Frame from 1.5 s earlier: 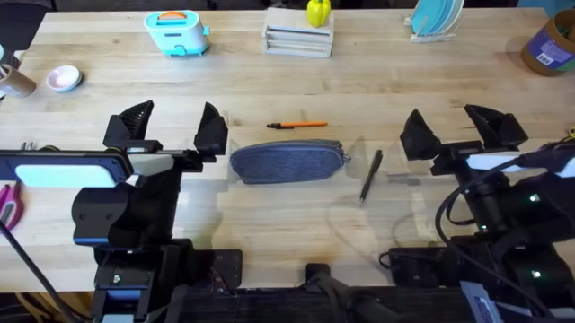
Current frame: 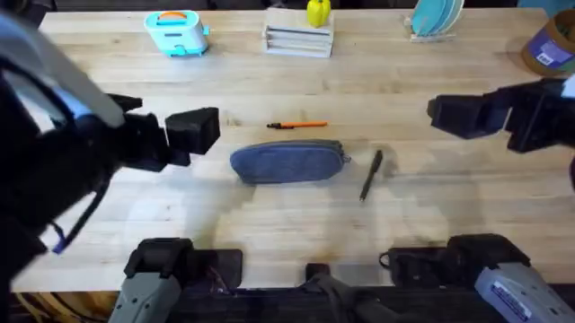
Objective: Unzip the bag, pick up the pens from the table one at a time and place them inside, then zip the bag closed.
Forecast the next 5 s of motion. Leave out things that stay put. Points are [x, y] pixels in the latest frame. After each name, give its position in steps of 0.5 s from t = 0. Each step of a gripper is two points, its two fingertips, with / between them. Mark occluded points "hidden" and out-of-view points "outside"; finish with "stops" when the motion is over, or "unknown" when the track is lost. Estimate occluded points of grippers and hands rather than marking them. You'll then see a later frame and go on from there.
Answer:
robot's left gripper: [143, 98]/[203, 106] [182, 106]/[228, 136] [193, 109]/[225, 156] [227, 121]/[239, 167] [251, 136]/[252, 176] [255, 139]/[255, 177] [252, 158]/[252, 158] stops
robot's right gripper: [434, 100]/[487, 93] [437, 87]/[490, 80] [438, 80]/[493, 73] [439, 79]/[494, 70] [439, 79]/[494, 70] [439, 79]/[494, 69] [439, 79]/[494, 69] [388, 116]/[421, 107] [356, 147]/[375, 133] [343, 151]/[360, 141] [327, 157]/[342, 147]

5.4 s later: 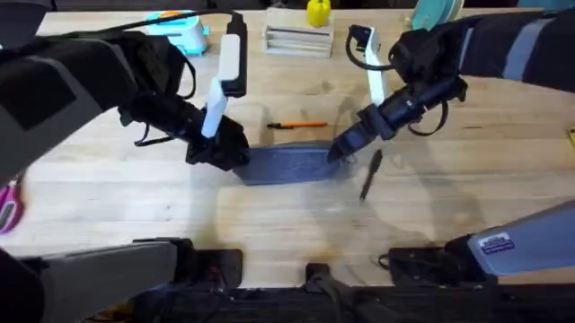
robot's left gripper: [252, 158]/[252, 158] [252, 158]/[252, 158] [252, 158]/[252, 158] [252, 158]/[252, 158] [252, 159]/[252, 159] [252, 159]/[252, 159] [252, 159]/[252, 159] [252, 159]/[252, 159] [252, 159]/[252, 159] [252, 158]/[252, 159] [252, 140]/[252, 178]
robot's right gripper: [328, 159]/[340, 151] [332, 157]/[337, 153] [340, 154]/[342, 153] [340, 149]/[340, 149] [335, 148]/[335, 148] [299, 148]/[299, 148] [274, 144]/[274, 144] [246, 141]/[246, 141] [261, 137]/[261, 137] [295, 85]/[325, 51] [304, 76]/[342, 35]

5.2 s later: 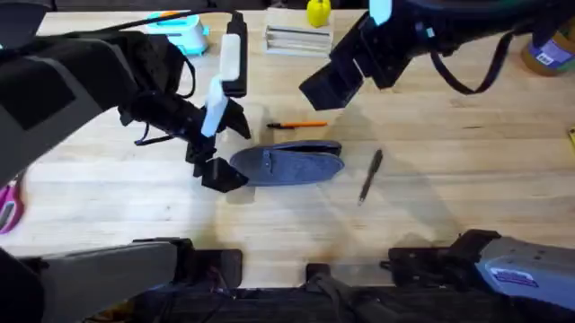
robot's left gripper: [252, 138]/[252, 177] [220, 105]/[228, 158] [208, 109]/[221, 165] stops
robot's right gripper: [307, 83]/[345, 43] [327, 80]/[328, 80] [305, 124]/[305, 124] [297, 143]/[297, 143] [290, 149]/[290, 149] [284, 151]/[284, 151] [283, 151]/[283, 151] [279, 171]/[286, 134] [281, 171]/[288, 132] [288, 100]/[310, 53] [287, 90]/[323, 65]

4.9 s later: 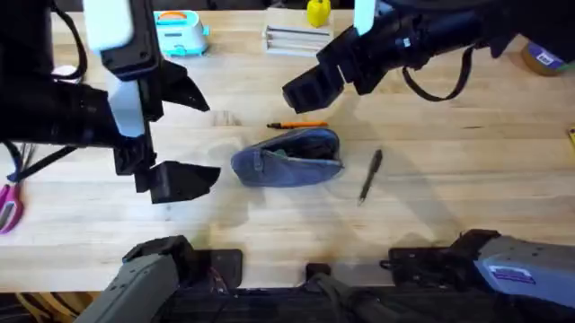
orange pen: [297, 125] [297, 125] [297, 125] [297, 125] [297, 125] [297, 125] [297, 123] [298, 112] [303, 87] [310, 101] [317, 126]
robot's right gripper: [286, 92]/[321, 65] [296, 76]/[337, 57] [280, 81]/[316, 67] [281, 99]/[312, 78] [272, 138]/[295, 110] [277, 134]/[301, 109] [289, 132]/[310, 107] [299, 117]/[299, 117] [304, 96]/[304, 96] [309, 66]/[309, 66] [322, 98]/[322, 98]

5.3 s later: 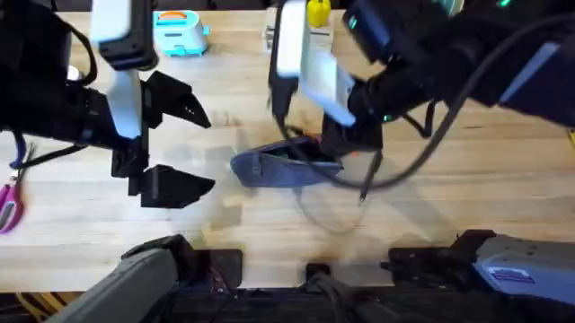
orange pen: [322, 141] [323, 153] [305, 148] [295, 159] [292, 164] stops
robot's left gripper: [211, 125]/[217, 177] [208, 120]/[207, 172] stops
robot's right gripper: [319, 140]/[319, 140] [323, 154]/[323, 154] [306, 149]/[306, 148] [282, 161]/[282, 161] [287, 184]/[277, 142] [295, 161]/[304, 110] [366, 103]/[422, 99] [374, 131]/[422, 149] [368, 151]/[409, 170] [359, 148]/[395, 170] [371, 159]/[381, 168]

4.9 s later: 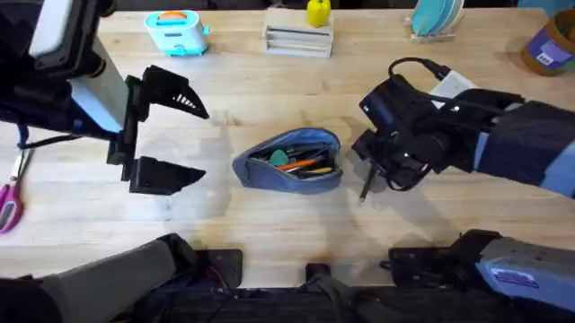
black pen: [371, 175] [362, 170] [364, 142] [366, 108] [340, 104] [315, 100] [310, 99] stops
robot's right gripper: [368, 157]/[384, 170] [374, 163]/[375, 163] [380, 137]/[380, 137] [369, 98]/[369, 98] [324, 108]/[324, 108] [307, 114]/[319, 92] [315, 100]/[352, 81] [300, 85]/[336, 71] [295, 92]/[329, 79] [299, 105]/[329, 92] [315, 99]/[315, 99]

